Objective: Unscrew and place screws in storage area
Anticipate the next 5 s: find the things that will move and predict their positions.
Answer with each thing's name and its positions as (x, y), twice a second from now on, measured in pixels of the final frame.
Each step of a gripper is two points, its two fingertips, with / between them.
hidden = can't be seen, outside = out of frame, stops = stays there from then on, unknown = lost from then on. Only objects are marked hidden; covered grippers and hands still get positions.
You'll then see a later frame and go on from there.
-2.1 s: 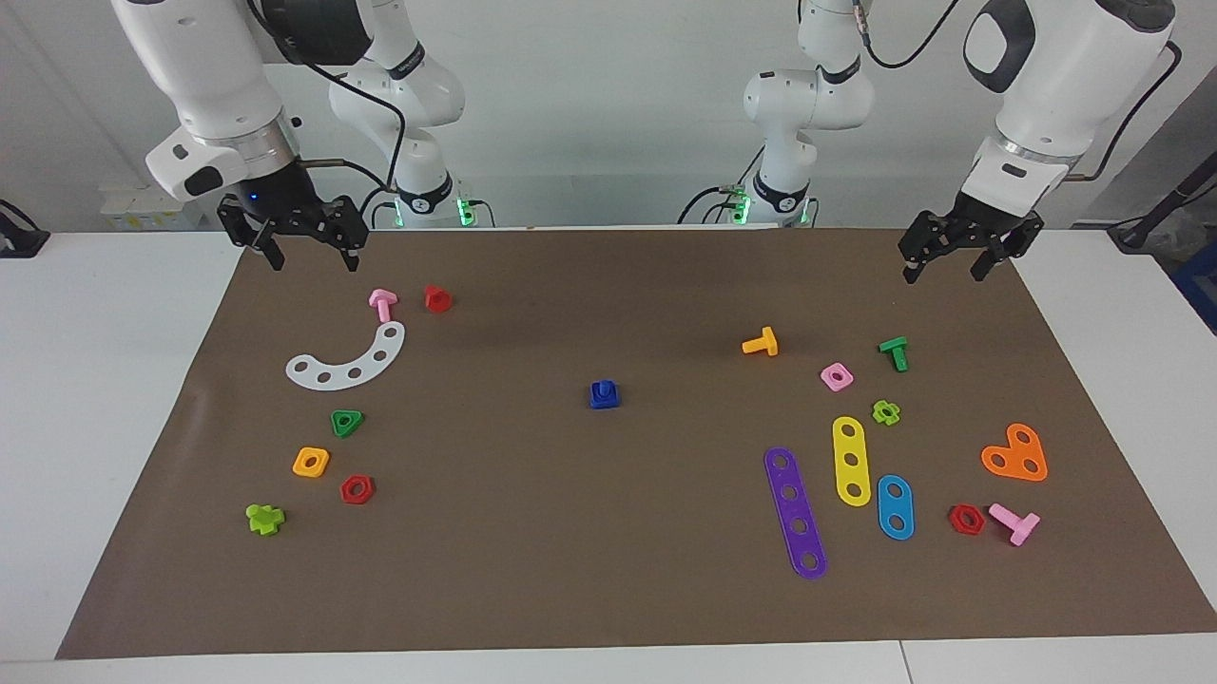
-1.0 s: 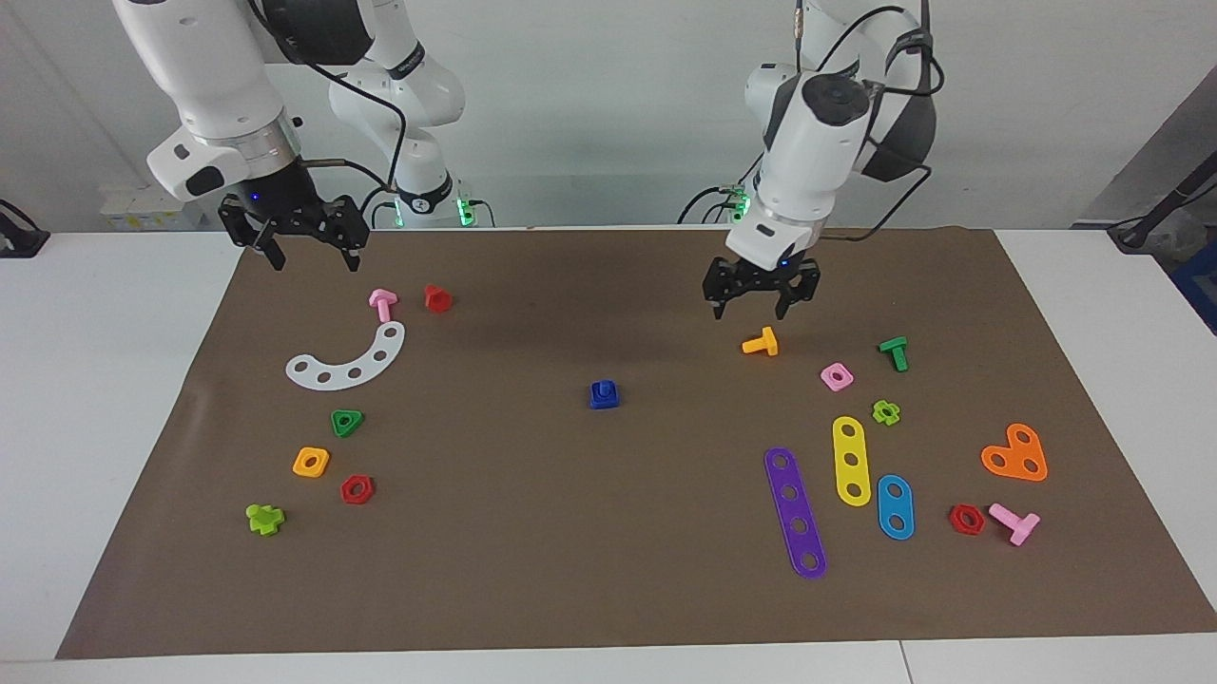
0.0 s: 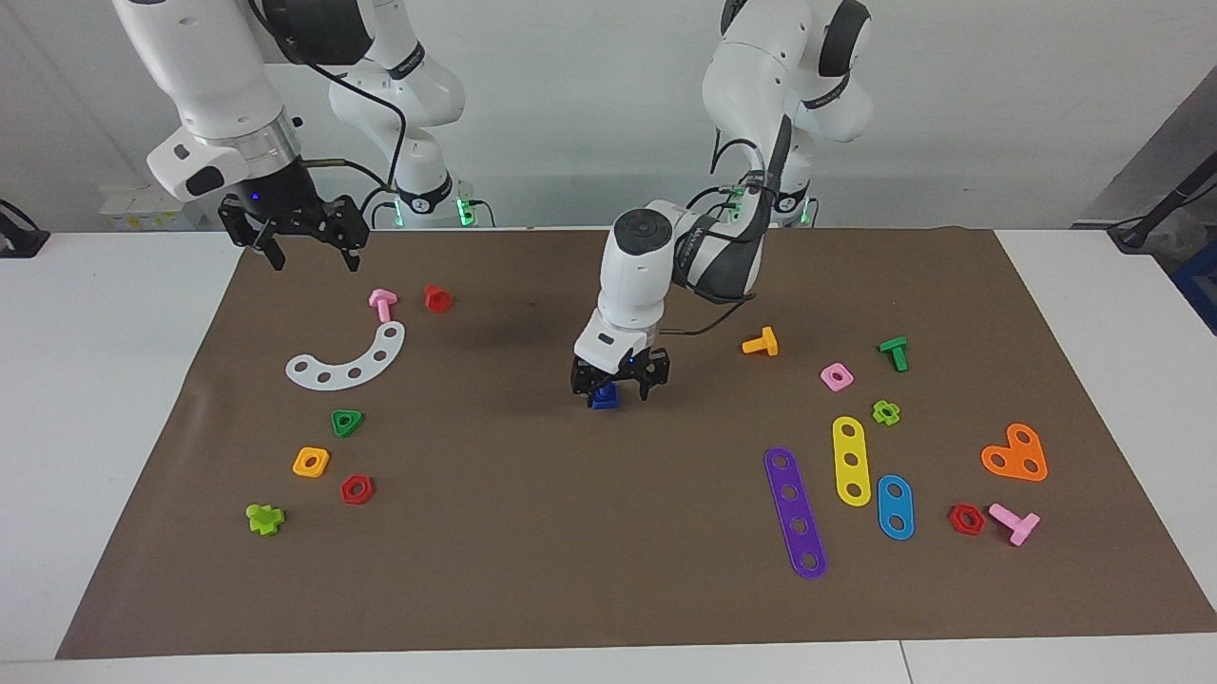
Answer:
blue square nut: (603, 393) (605, 393) (610, 391) (612, 388) (650, 391) (792, 397) stops
robot's left gripper: (590, 402)/(639, 396) (585, 398)/(627, 394) (594, 400)/(619, 397) (599, 396)/(624, 393) (674, 399)/(701, 395) (788, 400)/(813, 402) (776, 395)/(809, 398) (811, 374)/(861, 376) (881, 292)/(934, 292) (929, 245)/(990, 243) (944, 267)/(1007, 263)
robot's right gripper: (282, 264)/(351, 266) (282, 264)/(351, 266) (282, 264)/(351, 266) (282, 264)/(351, 266) (282, 264)/(351, 266) (282, 264)/(351, 266) (284, 263)/(353, 263) (344, 270)/(411, 269) (475, 309)/(534, 312) (562, 357)/(615, 361) (589, 393)/(636, 394)

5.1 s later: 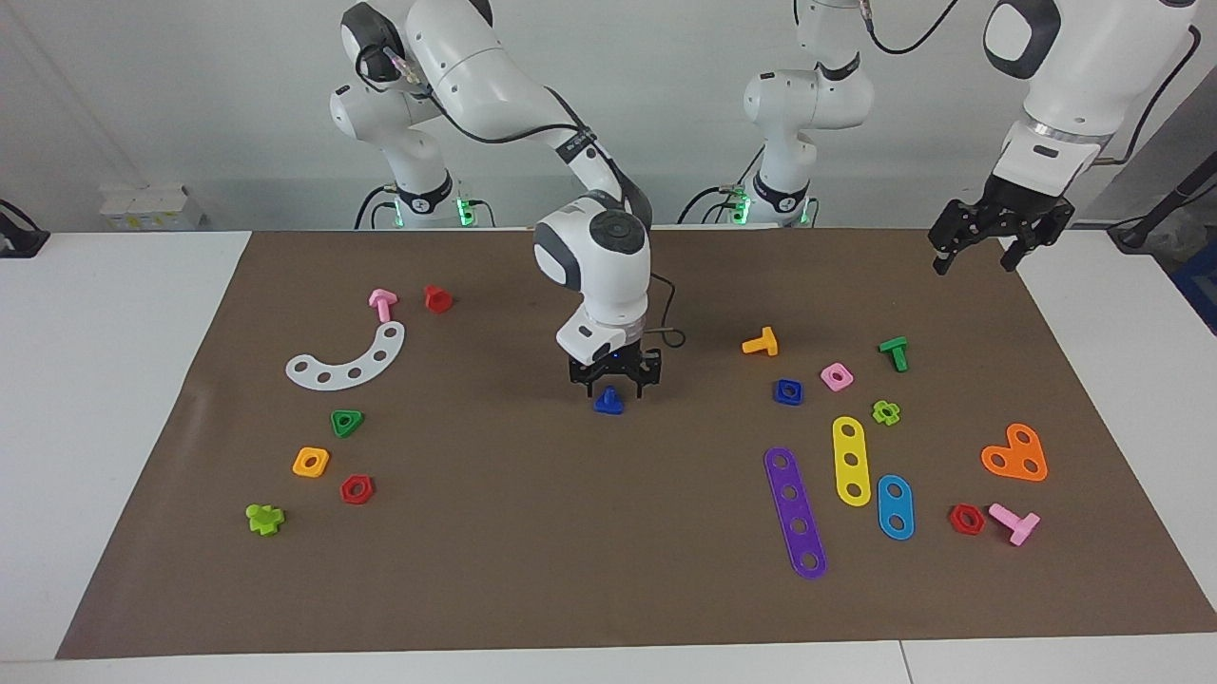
blue screw: (608, 401) (608, 401) (608, 401) (600, 405) (549, 422) (437, 434) (415, 426) stops
robot's left gripper: (944, 269)/(1008, 265) (939, 280)/(1000, 276) (936, 285)/(997, 281) (937, 284)/(997, 281) (935, 284)/(996, 280) (935, 284)/(996, 280) (935, 284)/(996, 280) (934, 284)/(996, 280) (934, 284)/(995, 281) (937, 283)/(999, 279) (968, 240)/(1035, 235)
robot's right gripper: (591, 394)/(636, 395) (592, 398)/(630, 399) (594, 401)/(622, 402) (599, 402)/(617, 402) (541, 422)/(553, 423) (424, 432)/(435, 434) (402, 423)/(413, 424) (385, 418)/(417, 421) (342, 376)/(400, 385) (306, 291)/(372, 301) (298, 264)/(366, 274)

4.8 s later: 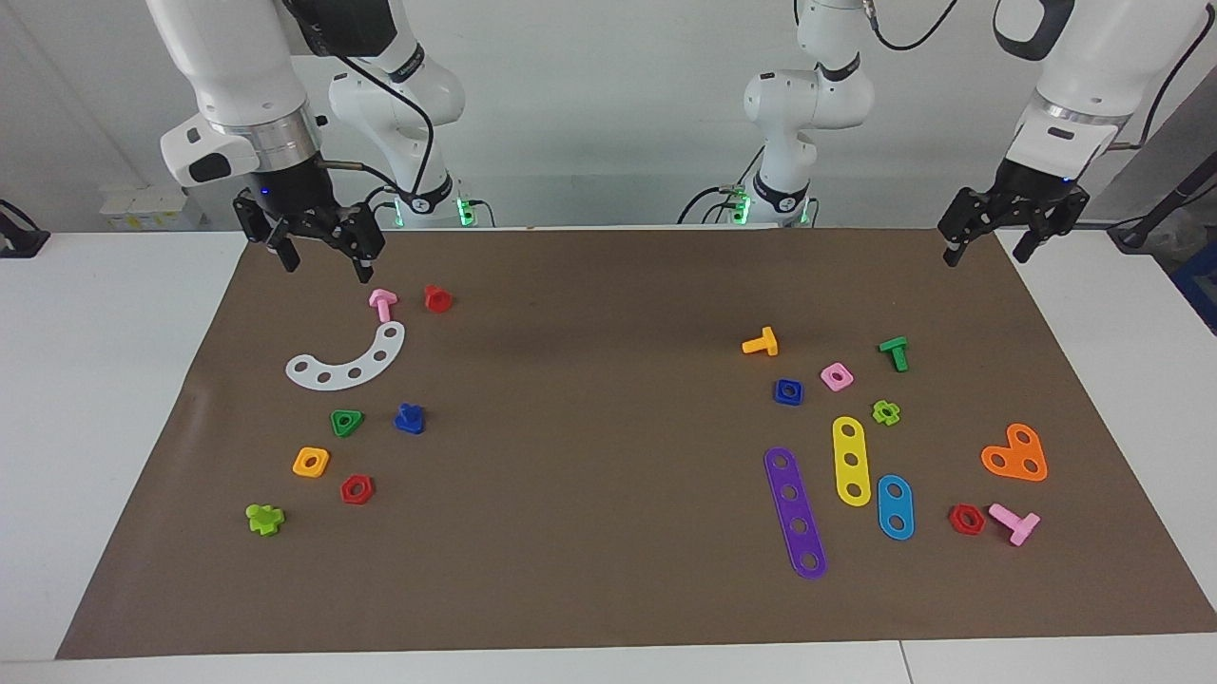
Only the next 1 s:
robot's left gripper: (955, 261)/(1020, 257) (981, 220)/(1051, 216) (965, 240)/(1031, 236)

